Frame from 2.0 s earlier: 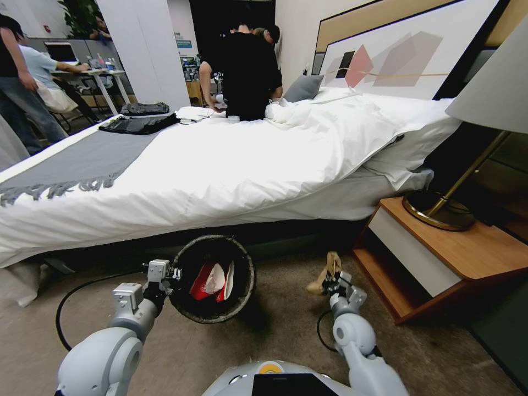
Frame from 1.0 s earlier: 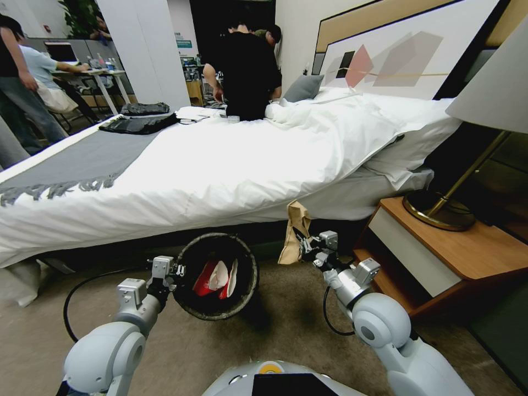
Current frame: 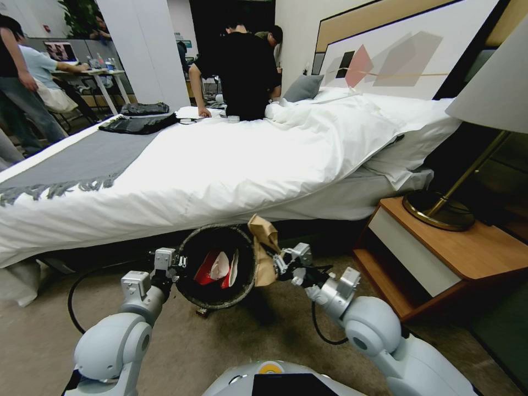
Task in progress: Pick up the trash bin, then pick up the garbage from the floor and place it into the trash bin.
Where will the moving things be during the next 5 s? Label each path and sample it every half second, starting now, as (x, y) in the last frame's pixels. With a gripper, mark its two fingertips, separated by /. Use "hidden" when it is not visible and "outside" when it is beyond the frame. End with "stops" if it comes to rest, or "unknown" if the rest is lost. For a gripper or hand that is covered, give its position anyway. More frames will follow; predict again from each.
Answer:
crumpled brown paper bag: (264, 250) (242, 257) (233, 260) (229, 262) (226, 267) (231, 267) (235, 265) (232, 264) stops
robot's right gripper: (260, 245)/(259, 245) (239, 252)/(239, 252) (232, 254)/(232, 255) (229, 254)/(227, 257) (232, 251)/(216, 263) (252, 242)/(227, 260) (289, 226)/(260, 241) (350, 226)/(318, 232) (364, 253)/(330, 256) (369, 256)/(334, 257) (366, 259)/(332, 259)

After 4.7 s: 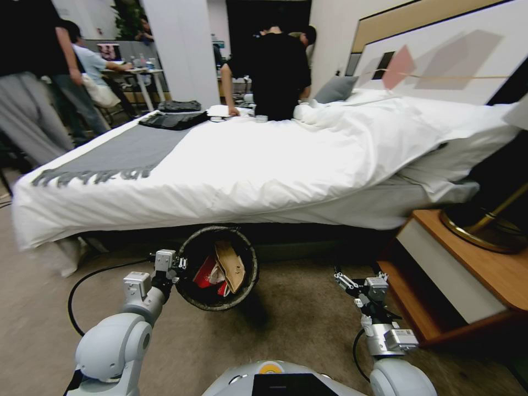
foil snack wrapper: hidden (266, 289) (279, 290) (303, 296) (318, 301) stops
robot's right gripper: (368, 257)/(334, 258) (366, 260)/(332, 260) (363, 262)/(330, 262) (362, 263)/(329, 263) (357, 268)/(326, 268) (336, 268)/(313, 275) (329, 279)/(311, 290) (325, 290)/(309, 302) (327, 291)/(311, 302) (322, 294)/(307, 305) (322, 294)/(308, 304)

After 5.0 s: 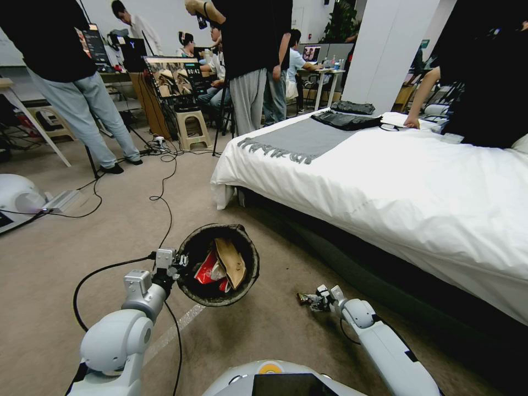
foil snack wrapper: (318, 301) (317, 299) (316, 297) (323, 263) (307, 227) (264, 219) (218, 232) (210, 242) (216, 254) (216, 266) (215, 266)
robot's right gripper: (322, 294)/(308, 304) (318, 298)/(312, 302) (314, 299)/(314, 299) (321, 264)/(321, 264) (296, 230)/(296, 230) (254, 226)/(254, 226) (219, 240)/(219, 240) (209, 255)/(209, 255) (222, 249)/(210, 259) (246, 237)/(221, 257) (287, 220)/(260, 236)

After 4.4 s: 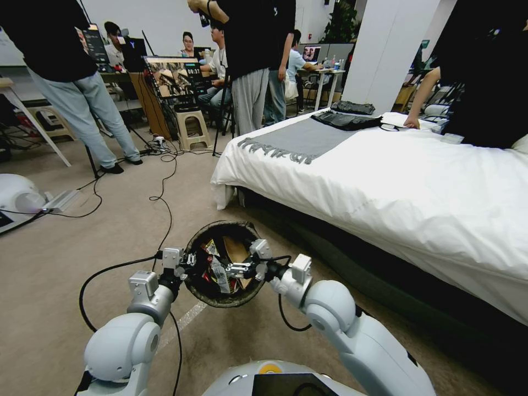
robot's right gripper: (241, 239)/(218, 258) (275, 226)/(248, 243) (336, 214)/(305, 222) (368, 239)/(335, 241) (371, 244)/(337, 244) (372, 245)/(338, 245) (373, 246)/(339, 246) (374, 249)/(340, 248) (375, 251)/(341, 250) stops

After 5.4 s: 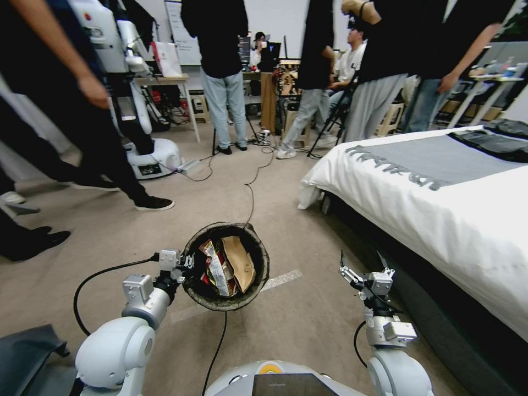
black trash bin: (226, 266) (225, 266) (225, 266) (224, 266) (222, 274) (219, 282) (212, 288) (204, 295) (198, 299) stops
crumpled brown paper bag: (239, 263) (238, 263) (238, 262) (238, 262) (235, 270) (232, 279) (224, 284) (216, 289) (209, 293) (209, 293) (211, 298)
foil snack wrapper: (216, 268) (216, 268) (216, 268) (215, 267) (214, 279) (213, 291) (207, 299) (201, 306) (196, 312) stops
robot's left gripper: (196, 247)/(196, 247) (196, 248)/(196, 248) (195, 247)/(196, 247) (195, 247)/(196, 247) (196, 259)/(196, 259) (189, 274)/(190, 274) (177, 291)/(178, 291) (172, 300)/(172, 300) (172, 304)/(172, 304) (174, 306)/(174, 306) (174, 306)/(176, 305)

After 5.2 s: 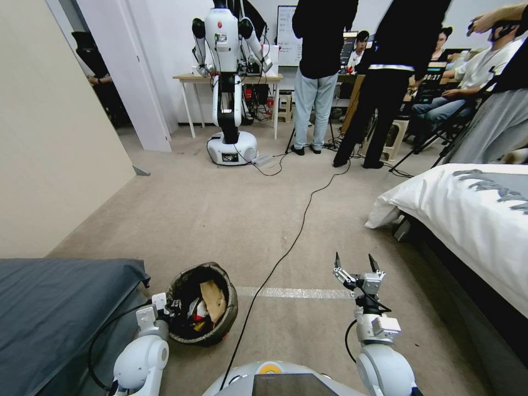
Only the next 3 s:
robot's left gripper: (172, 307)/(182, 304) (165, 306)/(190, 299) (164, 293)/(192, 286) (159, 276)/(189, 271) (152, 264)/(184, 262) (148, 275)/(183, 274) (145, 280)/(180, 277)
robot's right gripper: (368, 256)/(335, 254) (366, 257)/(334, 255) (366, 257)/(333, 255) (367, 259)/(334, 257) (372, 265)/(338, 262) (376, 272)/(340, 269) (375, 274)/(339, 271)

